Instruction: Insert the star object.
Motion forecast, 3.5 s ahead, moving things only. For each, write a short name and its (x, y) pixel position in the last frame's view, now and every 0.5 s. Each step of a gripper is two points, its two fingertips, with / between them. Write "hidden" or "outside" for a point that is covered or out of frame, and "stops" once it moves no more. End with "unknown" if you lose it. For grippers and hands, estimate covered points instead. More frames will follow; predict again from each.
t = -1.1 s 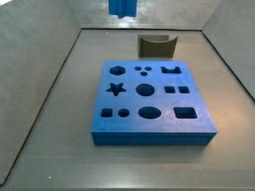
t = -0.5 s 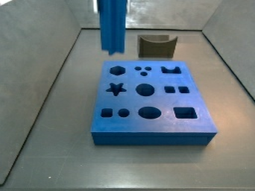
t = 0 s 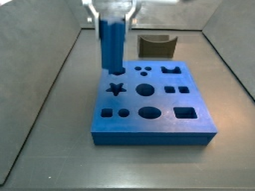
blue star peg: (112, 46) (113, 64) (116, 69) (118, 70) (117, 75) (116, 84) (116, 87) (115, 89)
gripper: (122, 41)/(102, 40) (121, 63)/(103, 62) (122, 64)/(103, 63) (126, 63)/(108, 64) (124, 70)/(107, 72) (123, 78)/(106, 80) (123, 82)/(106, 85) (122, 85)/(105, 88)

